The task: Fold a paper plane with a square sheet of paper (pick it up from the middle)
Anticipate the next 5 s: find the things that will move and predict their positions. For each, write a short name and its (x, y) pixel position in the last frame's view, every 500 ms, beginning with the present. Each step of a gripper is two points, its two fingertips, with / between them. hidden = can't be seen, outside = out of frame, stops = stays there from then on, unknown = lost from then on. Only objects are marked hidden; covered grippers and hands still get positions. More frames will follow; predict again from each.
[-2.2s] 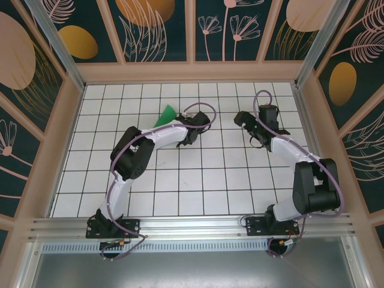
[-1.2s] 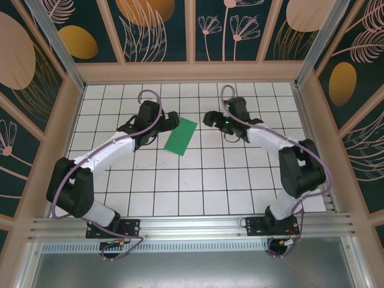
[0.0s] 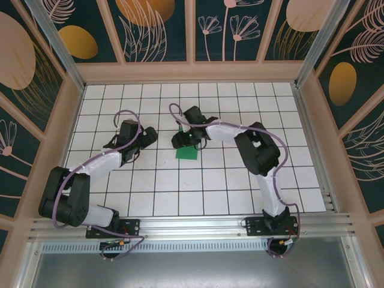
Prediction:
green folded paper: (188, 141) (194, 142) (196, 143) (196, 142) (196, 142) (196, 142) (195, 142) (194, 142) (194, 143) (194, 142) (193, 139)
robot's left gripper: (136, 144)/(152, 134) (158, 140)/(170, 133) (191, 133)/(197, 130) (190, 138)/(197, 135) stops
robot's right gripper: (175, 145)/(184, 143) (194, 138)/(204, 140) (207, 143)/(216, 148) (204, 145)/(212, 150) (201, 150)/(209, 155) (199, 152)/(205, 157) (202, 157)/(204, 159) (204, 159)/(204, 160) (203, 158)/(205, 159) (203, 155)/(203, 155) (197, 146)/(198, 146)

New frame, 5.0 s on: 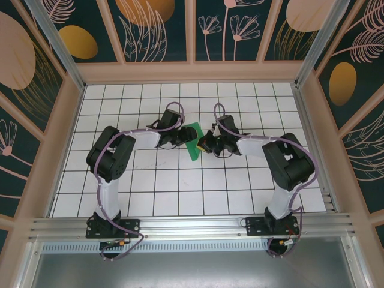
robot's left gripper: (188, 139)/(195, 136) (185, 130)/(189, 128) (185, 133)/(187, 133) (186, 133)/(187, 133) (186, 134)/(188, 133) (187, 134)/(189, 134) (187, 134)/(189, 134) (187, 134)/(189, 134) (187, 135)/(189, 134) (187, 135)/(189, 134) (180, 131)/(183, 129)
robot's right gripper: (197, 145)/(198, 146) (197, 146)/(197, 146) (195, 144)/(195, 144) (193, 141)/(193, 141) (192, 140)/(192, 140) (193, 144)/(193, 145) (193, 145)/(193, 145) (193, 145)/(193, 145) (193, 145)/(193, 145) (193, 145)/(193, 146) (190, 144)/(193, 146)

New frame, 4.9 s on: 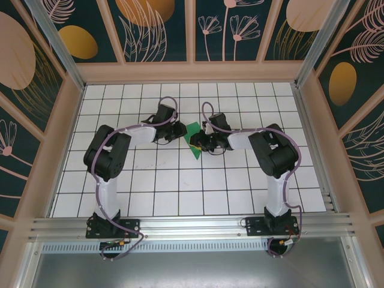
robot's left gripper: (182, 133)/(185, 132) (183, 132)/(184, 132) (191, 140)/(191, 139) (190, 142)/(190, 142) (190, 144)/(190, 144) (190, 143)/(190, 143) (190, 144)/(190, 143) (190, 143)/(190, 143) (191, 142)/(191, 142) (195, 139)/(197, 139) (194, 145)/(194, 145)
robot's right gripper: (190, 144)/(193, 146) (193, 145)/(193, 145) (193, 145)/(194, 145) (193, 145)/(194, 145) (193, 145)/(194, 145) (196, 145)/(196, 145) (203, 144)/(203, 144) stops

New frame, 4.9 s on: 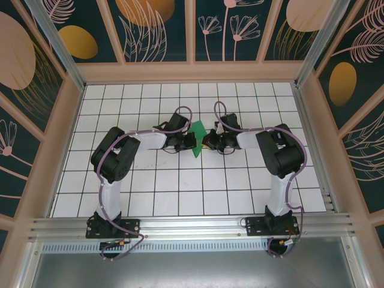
robot's right gripper: (202, 143)/(202, 143) (200, 148)/(200, 148) (198, 152)/(198, 153) (197, 152)/(197, 153) (194, 155)/(194, 155) (195, 156)/(195, 156) (201, 144)/(201, 144) (204, 139)/(205, 139) (211, 133)/(211, 133) (204, 138)/(205, 138) (203, 141)/(203, 141)

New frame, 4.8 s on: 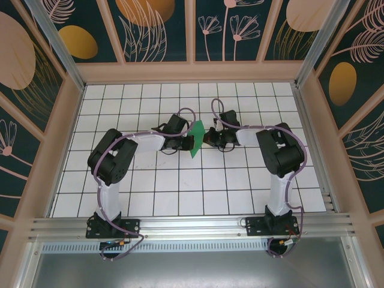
green folded paper: (196, 137) (188, 142) (187, 142) (186, 142) stops
robot's left gripper: (192, 145)/(192, 145) (185, 149)/(187, 149) (185, 158)/(185, 158) (183, 160)/(183, 159) (182, 159)/(182, 159) (181, 160)/(181, 160) (180, 161)/(181, 161) (180, 161)/(180, 161) (180, 161)/(180, 161) (180, 161)/(181, 161) (176, 165)/(176, 165)
robot's right gripper: (203, 141)/(203, 141) (195, 148)/(195, 148) (195, 149)/(195, 149) (191, 147)/(191, 147) (186, 153)/(186, 153) (186, 154)/(186, 154) (185, 155)/(185, 155) (192, 146)/(192, 147) (190, 144)/(190, 144) (187, 150)/(187, 150) (187, 149)/(187, 149)

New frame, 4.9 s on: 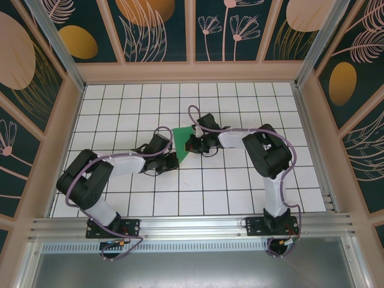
green folded paper: (183, 142) (184, 142) (185, 142) (185, 142) (184, 141) (187, 136) (193, 130) (194, 134) (194, 135) stops
robot's left gripper: (177, 165)/(177, 165) (181, 149)/(181, 149) (178, 146)/(179, 146) (176, 146)/(177, 146) (176, 146)/(177, 146) (172, 139)/(178, 138) (168, 131)/(184, 131) (178, 134)/(189, 141) (184, 138)/(191, 145) (186, 139)/(191, 143) (188, 141)/(190, 142)
robot's right gripper: (187, 150)/(187, 150) (191, 141)/(194, 142) (198, 137)/(203, 140) (193, 139)/(198, 142) (191, 142)/(194, 144) (194, 137)/(194, 137) (198, 126)/(199, 126) (199, 134)/(199, 134) (198, 136)/(199, 136) (197, 136)/(197, 136) (194, 130)/(200, 137)

